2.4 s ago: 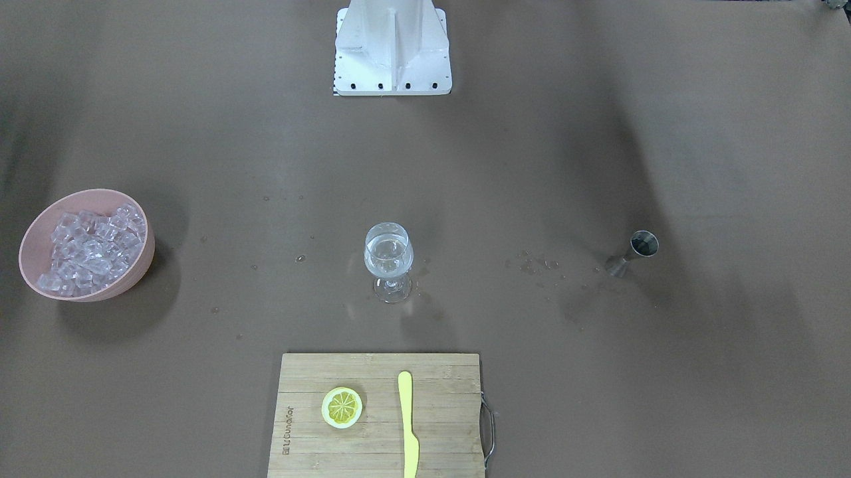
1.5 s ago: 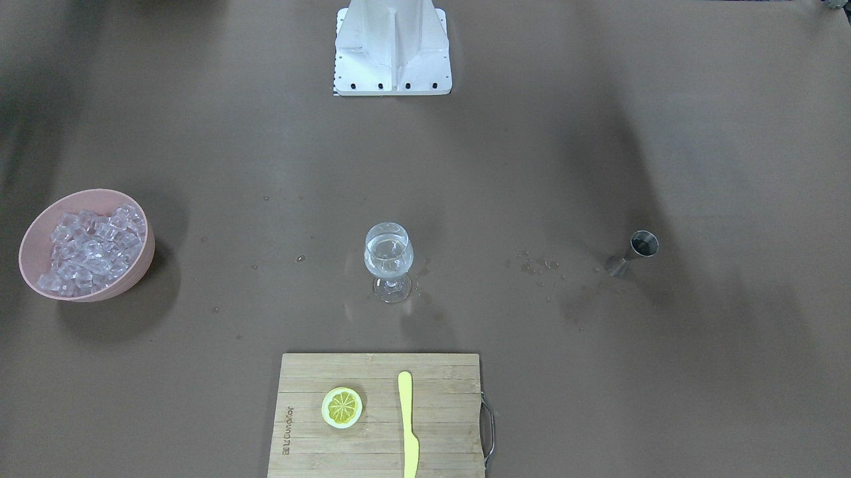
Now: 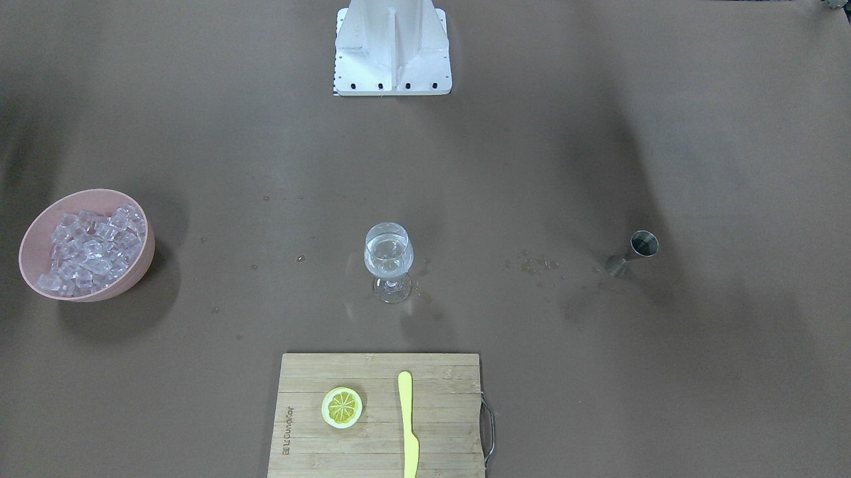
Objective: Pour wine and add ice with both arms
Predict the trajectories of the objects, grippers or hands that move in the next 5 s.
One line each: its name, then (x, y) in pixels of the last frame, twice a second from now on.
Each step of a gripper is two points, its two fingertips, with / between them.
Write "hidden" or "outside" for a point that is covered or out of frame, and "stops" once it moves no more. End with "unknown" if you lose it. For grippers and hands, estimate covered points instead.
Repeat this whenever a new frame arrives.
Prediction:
robot's left gripper: outside outside (827, 147)/(788, 152) (700, 158)/(661, 177) (621, 167)/(582, 190) (629, 191)/(595, 216) (627, 198)/(596, 225) (626, 203)/(596, 232) (637, 216)/(609, 247) (646, 233)/(619, 265) (649, 240)/(622, 273)

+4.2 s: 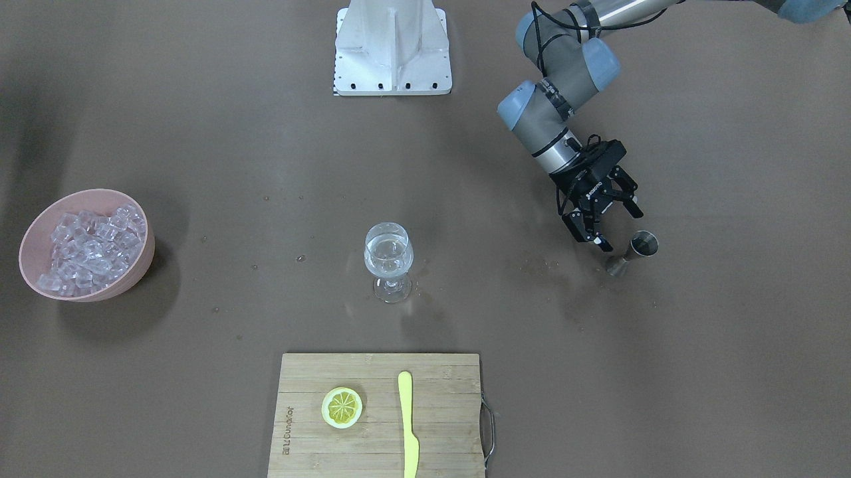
steel jigger: (633, 252) (634, 252) (635, 251) (636, 251) (641, 245) (628, 239) (603, 232) (573, 224) (518, 209) (463, 195) (418, 183)
robot's left gripper: (642, 224)/(614, 256) (648, 237)/(621, 269) (650, 245)/(625, 275) (648, 261)/(640, 271) (652, 259)/(644, 268) (665, 279)/(654, 286) (624, 270)/(609, 274) (539, 252)/(520, 251) (461, 229)/(446, 223) (440, 215)/(427, 209) (423, 208)/(410, 201)

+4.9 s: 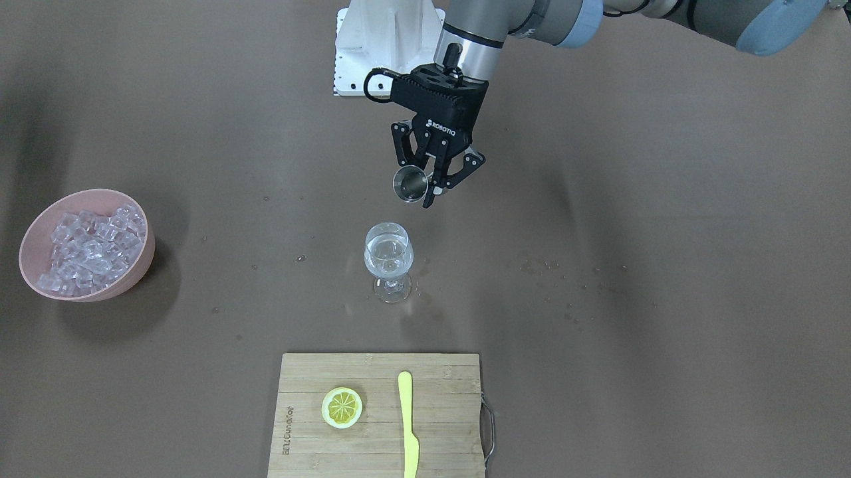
steel jigger: (419, 183) (415, 182) (412, 181) (418, 183) (425, 185) (431, 186) (433, 186) (456, 193) (502, 209) (547, 225) (589, 243)
robot's left gripper: (426, 208)/(413, 202) (414, 205)/(401, 199) (427, 203)/(414, 197) (436, 214)/(424, 209) (447, 209)/(436, 204) (446, 204)/(435, 198) (455, 204)/(445, 198) (454, 207)/(445, 200) (485, 206)/(475, 200) (565, 244)/(551, 240) (617, 284)/(601, 281)

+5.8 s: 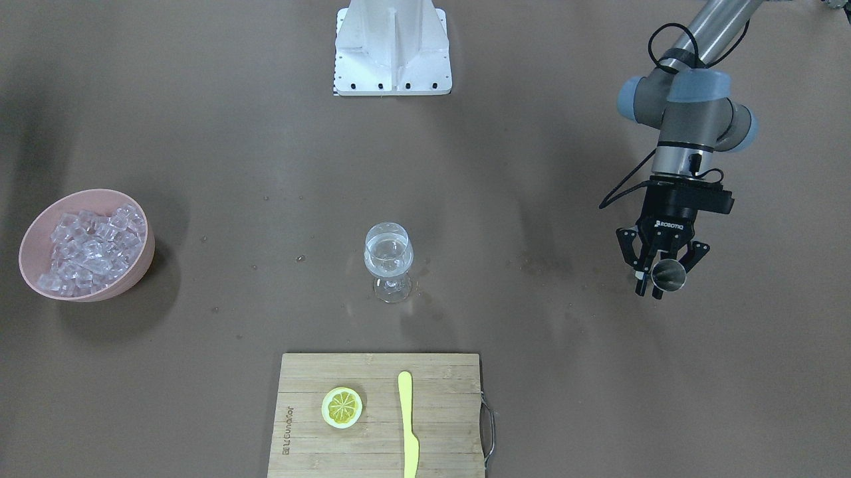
steel jigger: (660, 275) (676, 278) (682, 279) (669, 276) (661, 272) (656, 270) (651, 268) (649, 268) stops
robot's left gripper: (668, 303)/(655, 300) (691, 308)/(678, 306) (671, 299)/(659, 298) (660, 296)/(648, 294) (662, 296)/(650, 295) (652, 290)/(640, 289) (650, 289)/(638, 289) (654, 289)/(631, 287) (666, 284)/(618, 280) (674, 281)/(626, 277) (679, 275)/(630, 271)

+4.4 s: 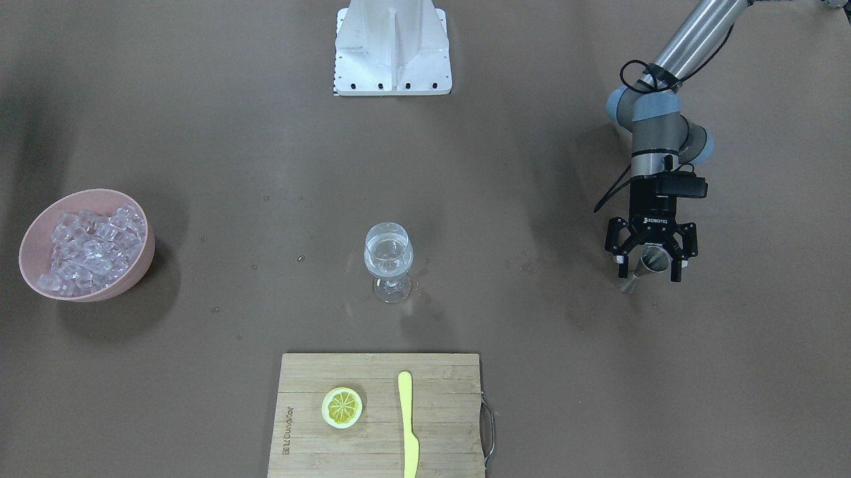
robot's left gripper: (672, 282)/(623, 278) (678, 276)/(629, 273) (685, 268)/(636, 264) (672, 259)/(623, 254) (679, 233)/(631, 227) (670, 202)/(619, 197) (667, 191)/(612, 189) (735, 210)/(668, 208) (827, 236)/(758, 227) outside/(796, 216) outside/(809, 223)
robot's right gripper: outside outside outside outside outside outside outside (9, 208)/outside (98, 213)/(34, 225) (111, 223)/(49, 238) (103, 247)/(44, 265)

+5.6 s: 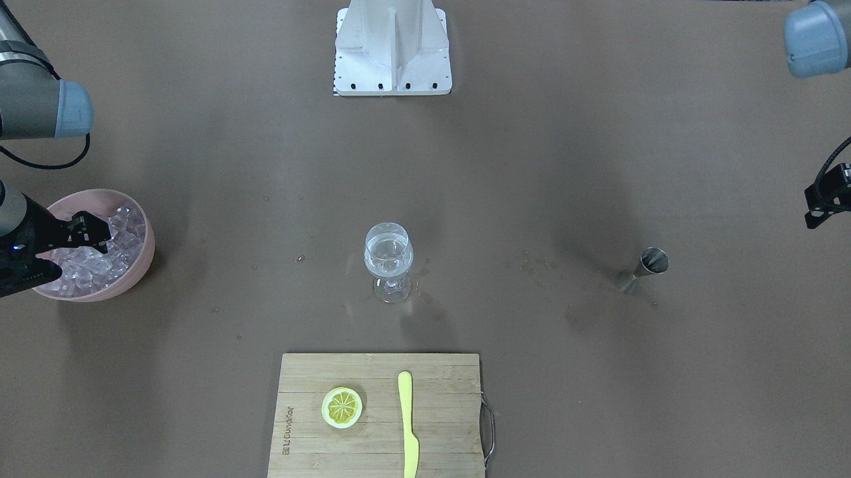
clear ice cube: (116, 240) (116, 240) (113, 240) (107, 239) (125, 233) (153, 226) (180, 218) (276, 227) (339, 233) (372, 234) (390, 235)
robot's left gripper: outside/(812, 224) outside/(815, 225) outside/(821, 225) outside/(824, 225) outside/(826, 225) outside/(838, 224) outside/(843, 224) outside stops
robot's right gripper: (108, 248)/(52, 265) (121, 241)/(71, 258) (115, 243)/(81, 255) (108, 240)/(79, 250) (104, 243)/(91, 247) (101, 227)/(87, 233) (166, 215)/(151, 220) (284, 216)/(271, 220) (387, 231)/(374, 235) (404, 231)/(391, 234) (395, 232)/(382, 235)

